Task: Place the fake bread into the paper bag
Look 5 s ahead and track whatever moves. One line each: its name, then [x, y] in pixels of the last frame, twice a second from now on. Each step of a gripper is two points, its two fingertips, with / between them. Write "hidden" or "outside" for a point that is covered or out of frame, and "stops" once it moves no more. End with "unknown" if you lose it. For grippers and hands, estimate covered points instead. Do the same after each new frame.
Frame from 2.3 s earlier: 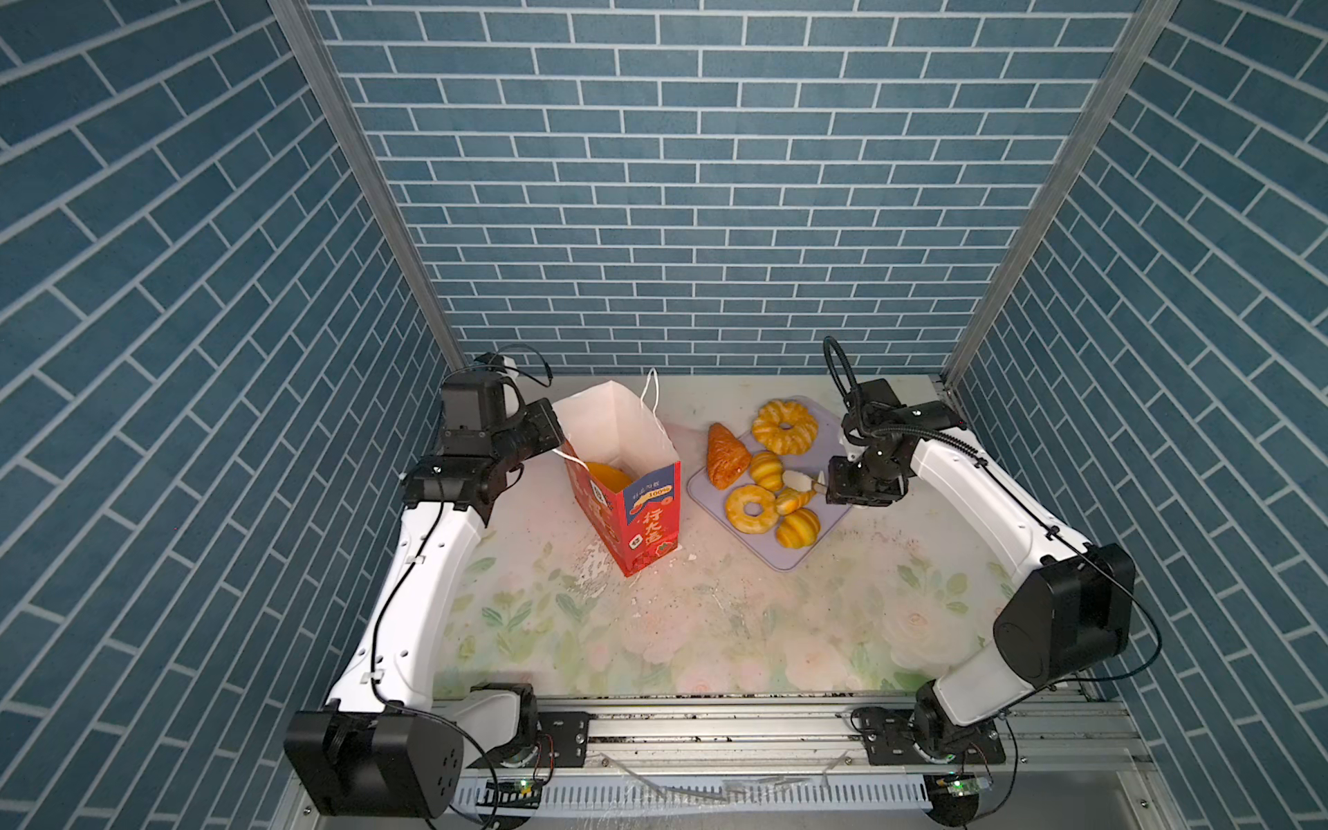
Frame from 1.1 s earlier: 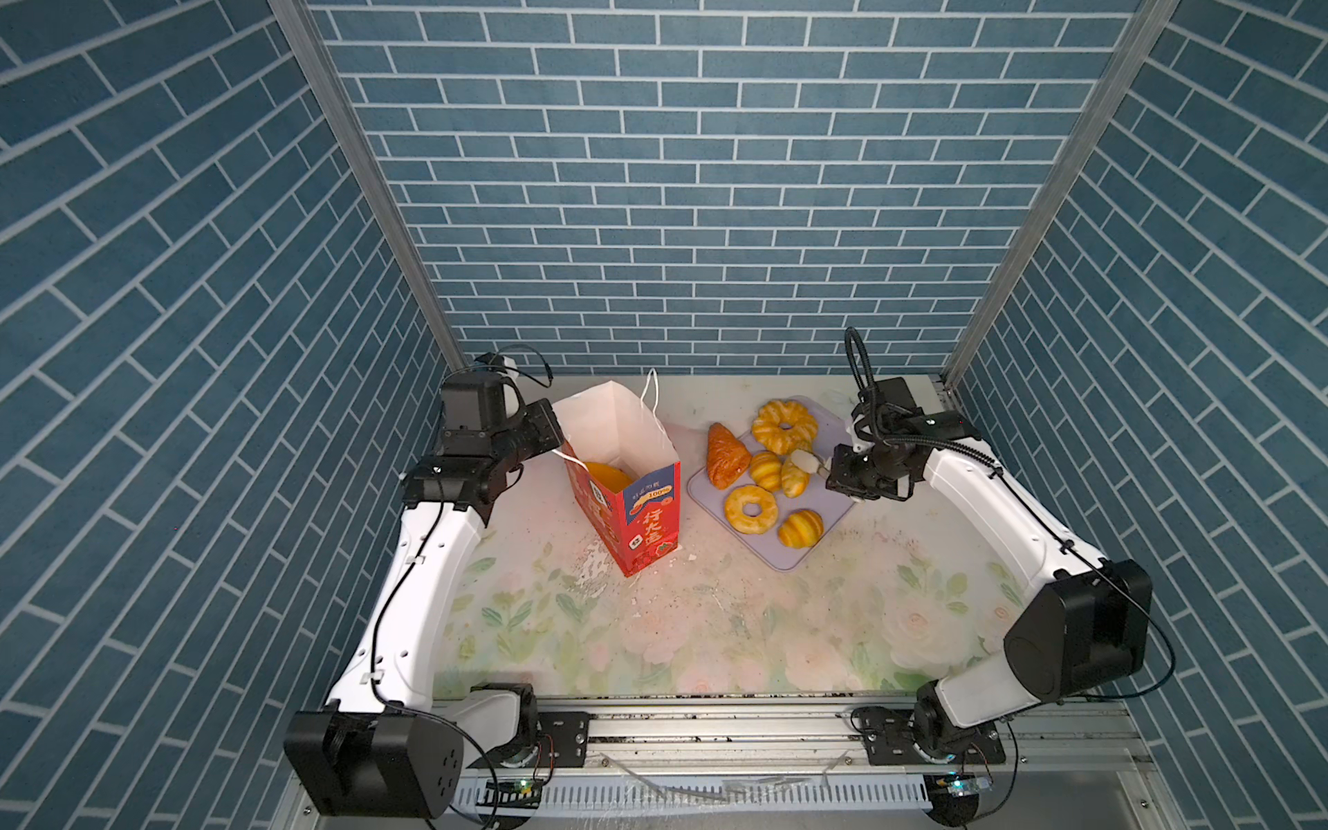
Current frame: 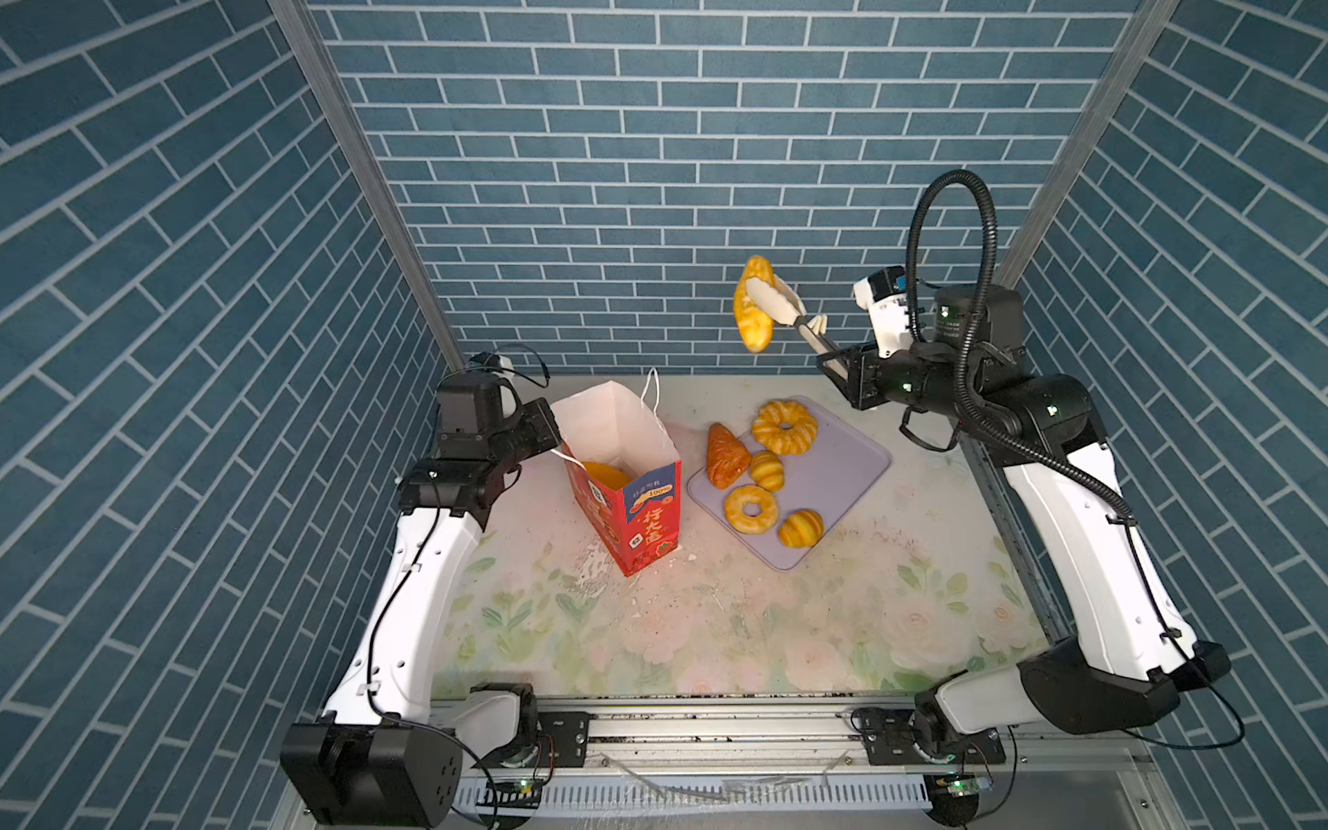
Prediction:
long golden bread loaf: [753, 303] [660, 344] [631, 421] [617, 456] [608, 479] stops
round striped bun: [799, 529] [799, 529] [799, 529] [799, 529] [799, 529] [799, 529] [799, 529] [798, 529] [797, 529] [809, 506] [826, 467]
robot's right gripper: [818, 361]/[830, 358] [728, 390]/[738, 381] [705, 440]/[713, 429] [699, 443]/[715, 422] [779, 392]/[803, 375] [845, 458]/[872, 453] [843, 503]/[870, 498] [835, 521]/[860, 517] [836, 534]/[853, 531] [844, 522]/[859, 519] [862, 481]/[877, 479]

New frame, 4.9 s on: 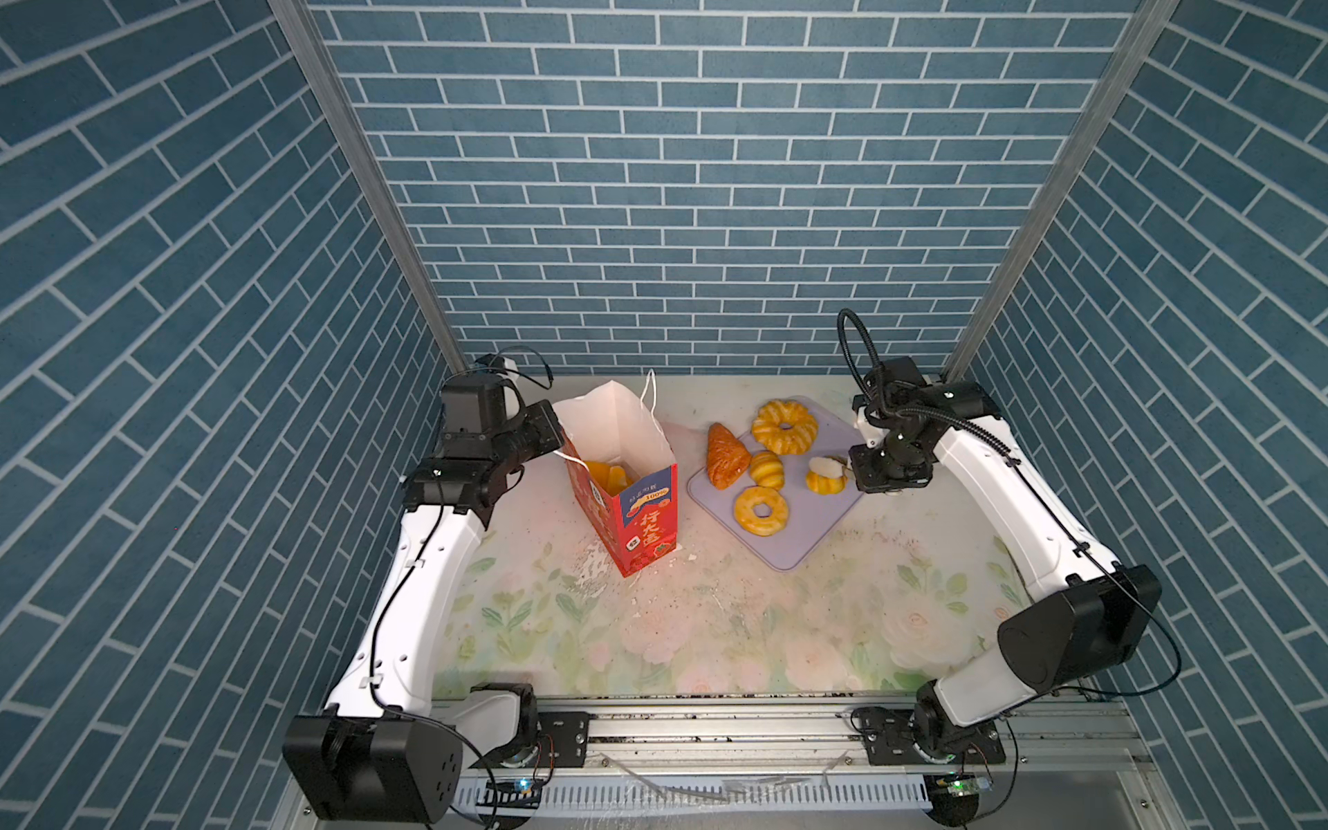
round striped bun: [826, 475] [817, 417] [745, 374] [647, 387] [630, 439] [623, 479] stops
robot's right gripper: [860, 486]/[875, 483] [867, 446]/[882, 444] [813, 415]/[825, 409] [717, 429]/[726, 418] [707, 459]/[716, 447] [708, 452]/[725, 431] [803, 404]/[829, 387] [866, 440]/[895, 437] [831, 495]/[855, 493] [809, 515]/[829, 511] [818, 521]/[830, 517]

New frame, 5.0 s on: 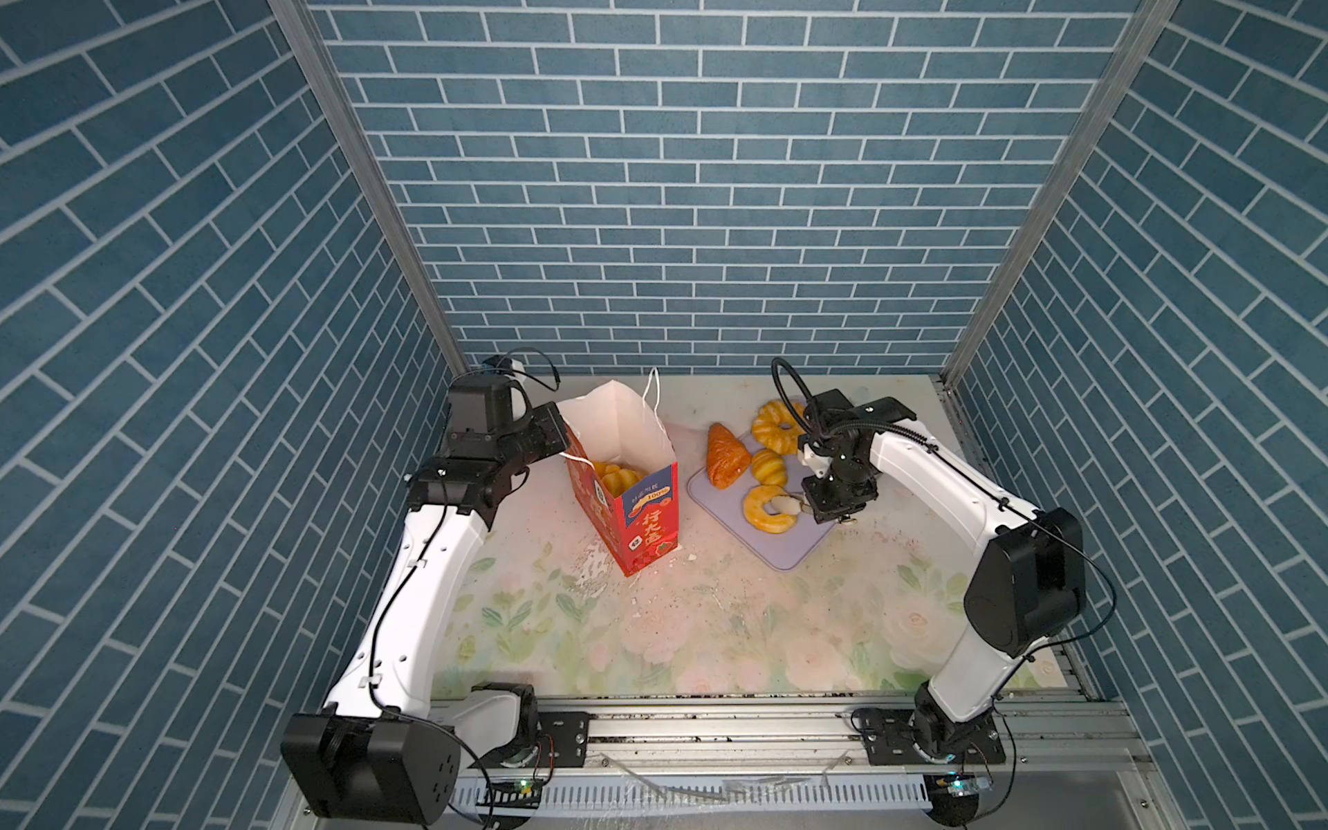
yellow bagel ring: [770, 508] [793, 486] [749, 410] [678, 317] [645, 384] [612, 450] [625, 459] stops
robot's right gripper: [818, 520]/[830, 517] [847, 511]/[859, 507] [870, 444]/[884, 440] [770, 378]/[782, 369] [704, 430]/[712, 418] [702, 427]/[715, 407] [771, 387]/[790, 369] [820, 445]/[840, 438] [798, 471]/[815, 465] [799, 477]/[813, 472] [816, 491]/[828, 487]

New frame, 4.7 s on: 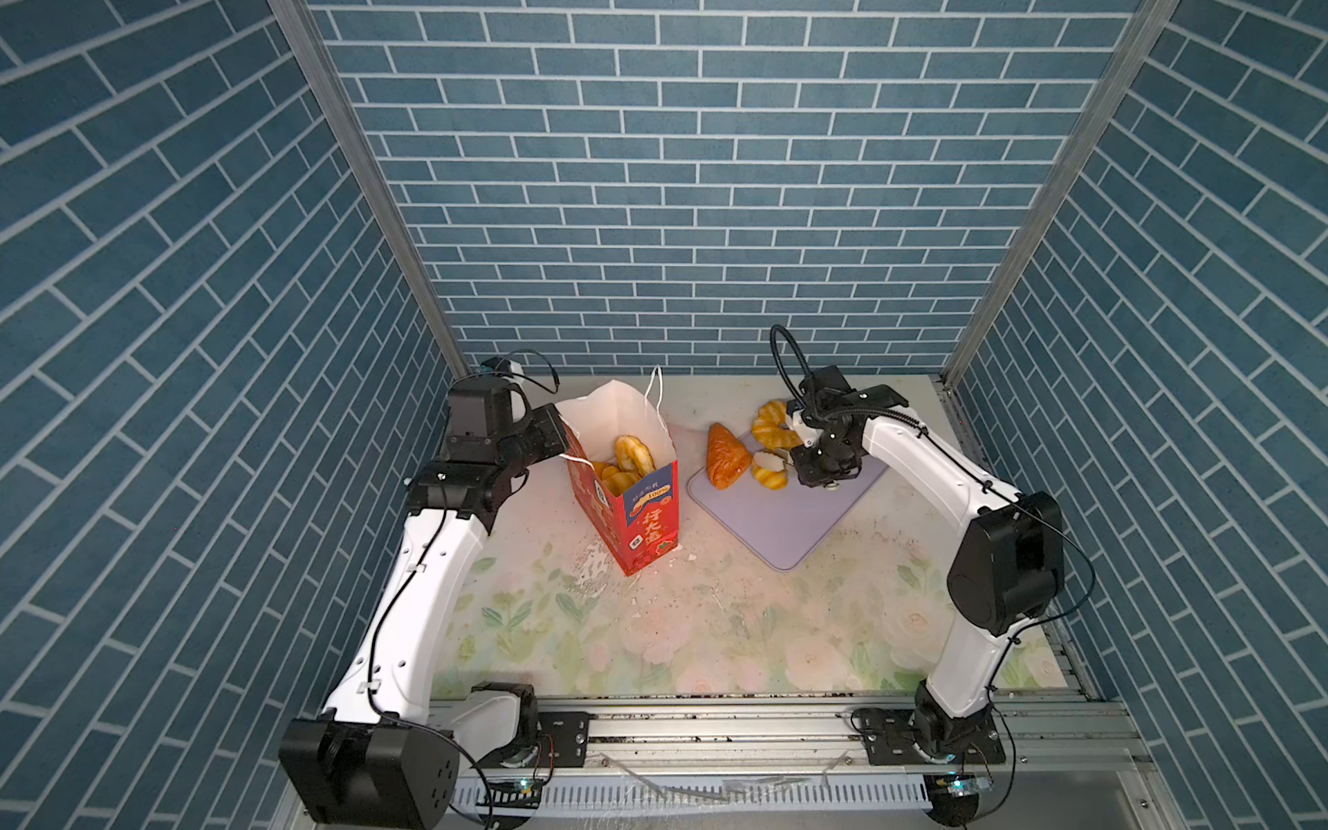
round striped bun: [623, 481] [623, 481] [623, 481] [623, 481] [623, 481] [628, 480] [634, 478] [645, 474] stops
yellow bagel ring: [633, 456] [633, 456] [633, 456] [633, 456] [633, 456] [640, 458] [648, 460] [663, 457] stops
small yellow croissant: [770, 471] [789, 467] [799, 394] [716, 399] [633, 404] [617, 430] [618, 461] stops
red paper bag: [623, 477] [623, 477] [623, 477] [623, 477] [623, 477] [628, 476] [634, 474] [645, 471] stops
robot's right gripper: [802, 481]/[814, 476] [828, 484]/[840, 480] [847, 432]/[860, 428] [792, 389]/[805, 381] [713, 430]/[721, 418] [701, 453]/[712, 435] [722, 432]/[736, 410] [779, 431]/[796, 415] [771, 446]/[787, 429] [800, 464]/[815, 448] [845, 472]/[865, 461]

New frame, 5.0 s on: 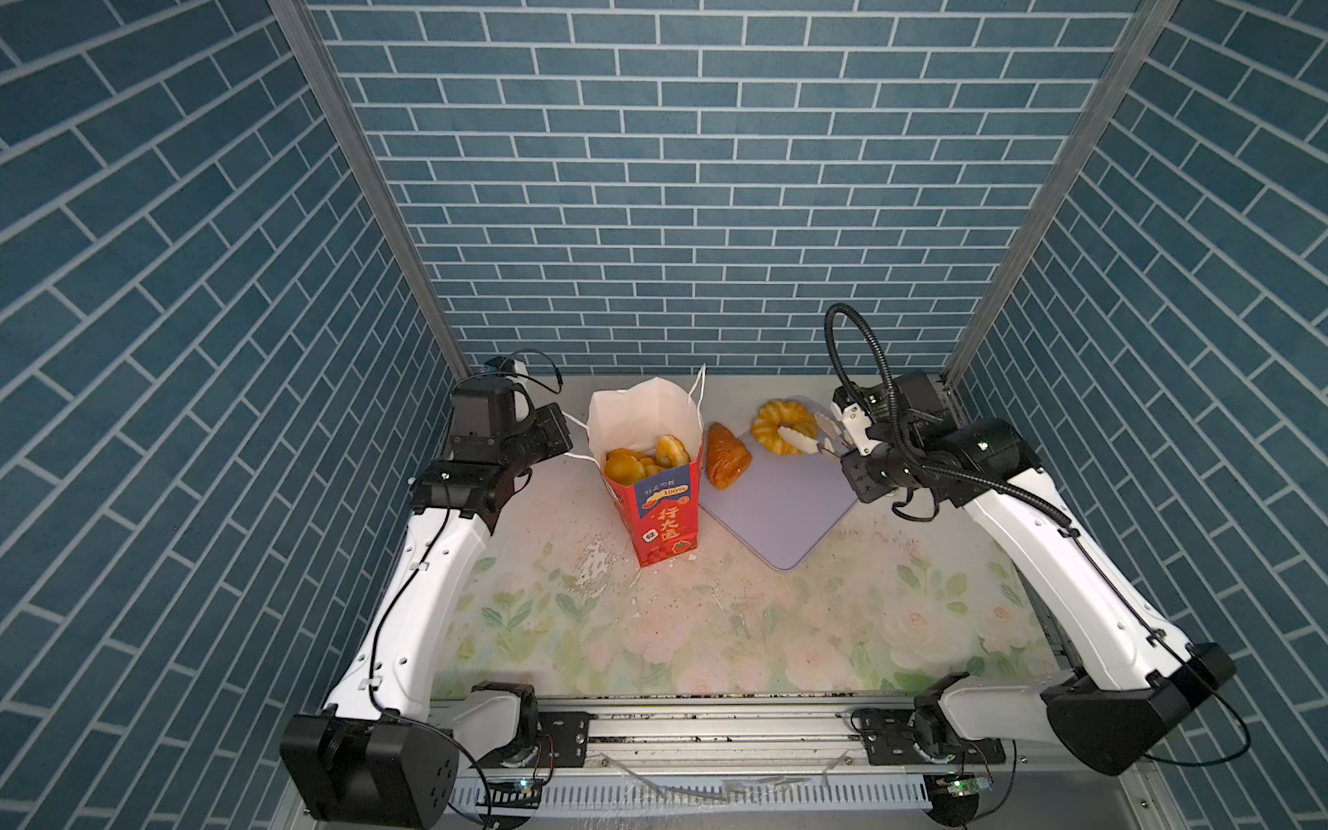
orange-brown triangular croissant: [726, 454] [726, 454] [726, 454] [730, 453] [756, 433] [785, 370] [698, 347] [637, 413] [640, 434] [641, 450] [641, 450]
robot's right gripper: [845, 472]/[865, 461] [788, 439]/[809, 433] [749, 452]/[770, 446] [750, 468]/[765, 463] [777, 457]/[791, 452] [830, 408]/[846, 403] [755, 382]/[768, 370] [709, 432]/[717, 418] [701, 438]/[716, 414] [740, 388]/[762, 366] [837, 379]/[863, 370]

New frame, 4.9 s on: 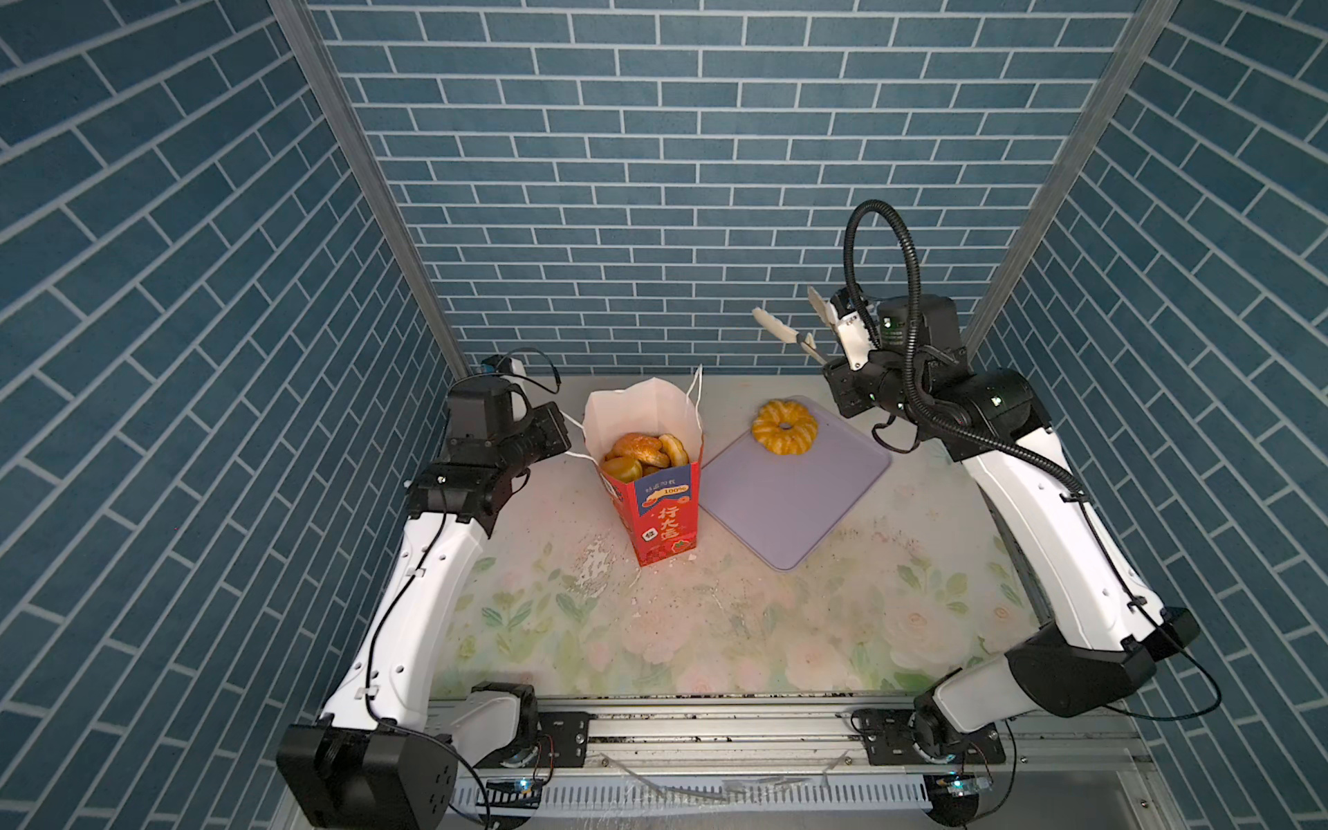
robot's right gripper: [826, 370]/[852, 358] [840, 421]/[862, 418] [826, 440]/[845, 438] [823, 451]/[841, 450] [825, 455]/[839, 454] [831, 452]/[850, 450] [828, 459]/[846, 457] [830, 467]/[849, 465] [829, 464]/[846, 463] [830, 467]/[843, 466] [839, 462]/[852, 461]

